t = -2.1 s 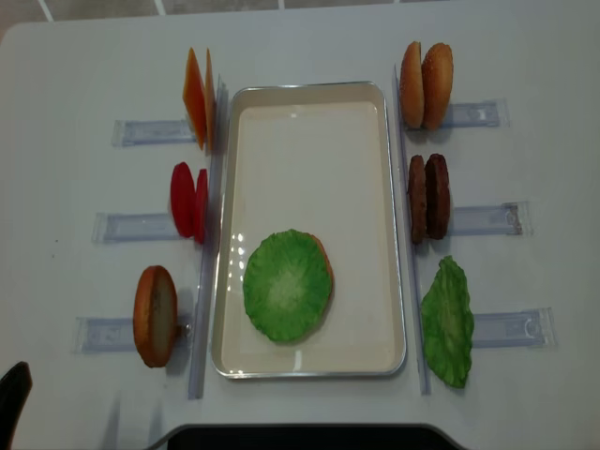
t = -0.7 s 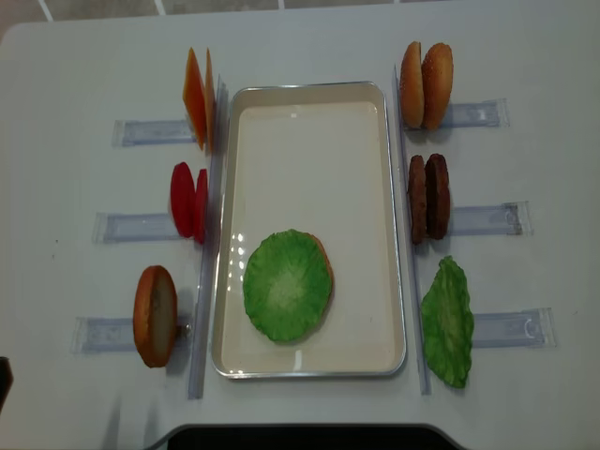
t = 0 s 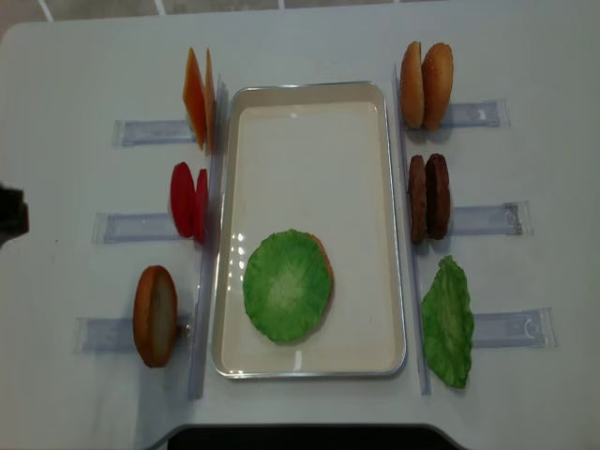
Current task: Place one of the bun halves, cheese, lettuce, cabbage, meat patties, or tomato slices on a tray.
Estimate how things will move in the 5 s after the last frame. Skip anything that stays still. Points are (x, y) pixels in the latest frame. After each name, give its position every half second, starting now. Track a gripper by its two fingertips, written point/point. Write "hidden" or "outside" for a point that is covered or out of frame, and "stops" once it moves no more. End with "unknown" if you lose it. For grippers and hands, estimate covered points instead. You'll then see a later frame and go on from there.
red tomato slice: (201, 206) (201, 206) (201, 206) (201, 206) (201, 206) (201, 206) (201, 206) (201, 206) (201, 206) (201, 206) (205, 190)
black robot gripper: outside (41, 191)/(80, 188) (50, 164)/(88, 160) (143, 172)/(182, 173) (176, 188)/(215, 191) (185, 203)/(222, 206) (191, 212)/(227, 218) (192, 209)/(225, 214) (192, 206)/(222, 212) (193, 204)/(218, 210) (200, 186)/(211, 189)

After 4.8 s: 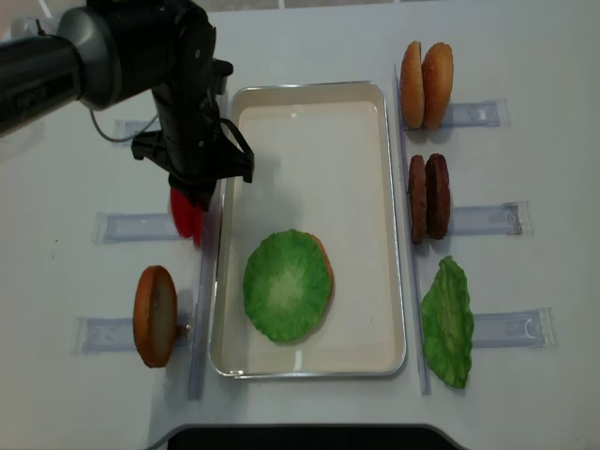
red tomato slice: (199, 209) (212, 169) (221, 175) (226, 216) (234, 254) (256, 260) (276, 259) (289, 264) (294, 271) (285, 284) (283, 283)
black robot gripper: (195, 206)/(205, 210) (205, 165)/(216, 167) (213, 170)/(224, 170) (219, 211)/(229, 210) (225, 251)/(235, 248) (245, 260)/(254, 254) (266, 261)/(273, 253) (278, 266)/(285, 259) (281, 273)/(293, 264) (260, 281)/(295, 264) (219, 218)/(264, 213)

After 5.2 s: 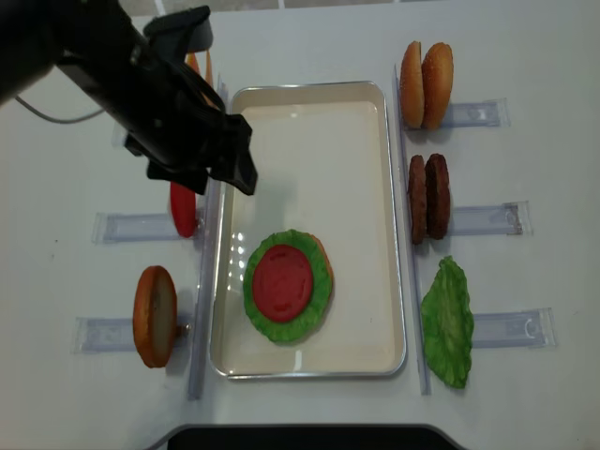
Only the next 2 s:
black robot gripper: (202, 193)/(251, 193) (71, 151)/(119, 151) (21, 163)/(68, 165) (5, 315)/(21, 315) (0, 358)/(17, 356)

